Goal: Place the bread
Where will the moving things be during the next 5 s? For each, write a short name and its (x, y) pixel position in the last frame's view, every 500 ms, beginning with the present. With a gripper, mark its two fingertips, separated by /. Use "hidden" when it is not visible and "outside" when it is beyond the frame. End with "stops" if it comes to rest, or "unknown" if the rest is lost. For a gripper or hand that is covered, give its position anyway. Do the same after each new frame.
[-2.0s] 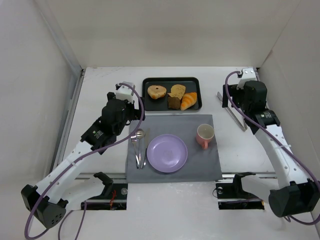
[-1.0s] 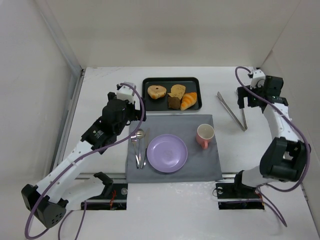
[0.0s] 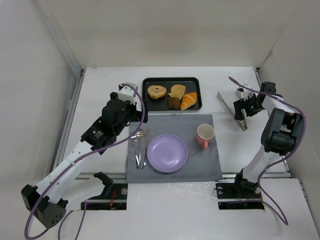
metal tongs: (236, 110) (236, 110) (237, 109) (237, 108) (237, 108) (237, 108) (237, 108) (236, 106) (237, 102) (229, 91) (189, 99)
robot's right gripper: (235, 118)/(247, 112) (234, 119)/(246, 114) (235, 117)/(246, 112) (235, 115)/(246, 111) (235, 116)/(246, 111) (236, 116)/(247, 110) (236, 117)/(248, 111) (237, 116)/(243, 112) (238, 111)/(244, 108) (235, 96)/(242, 92) (193, 105)/(198, 98)

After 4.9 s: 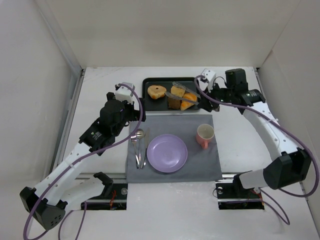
bagel: (157, 91) (157, 91) (157, 91) (157, 91) (157, 91) (158, 94) (160, 111) (165, 132) (169, 149) (171, 151) (171, 152)
metal tongs: (191, 98) (177, 103) (175, 97) (173, 98) (173, 98) (174, 100) (182, 114) (188, 133) (190, 147) (192, 147) (202, 127)
robot's right gripper: (197, 105)/(202, 99) (182, 109)/(186, 102) (179, 103)/(184, 95) (175, 104)/(180, 96) (175, 104)/(179, 98) (177, 101)/(179, 97) (188, 106)/(190, 100) (202, 141)/(201, 135) (202, 148)/(201, 141) (203, 150)/(200, 139) (204, 137)/(203, 126)

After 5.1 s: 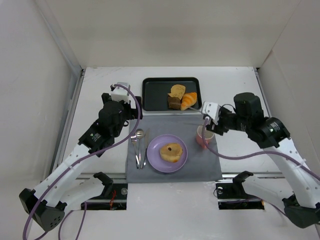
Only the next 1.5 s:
metal tongs: (206, 119) (217, 111) (226, 110) (235, 109)
robot's right gripper: (205, 125)/(208, 114) (236, 103)/(245, 101) (234, 115)/(243, 114) (232, 117)/(245, 116)

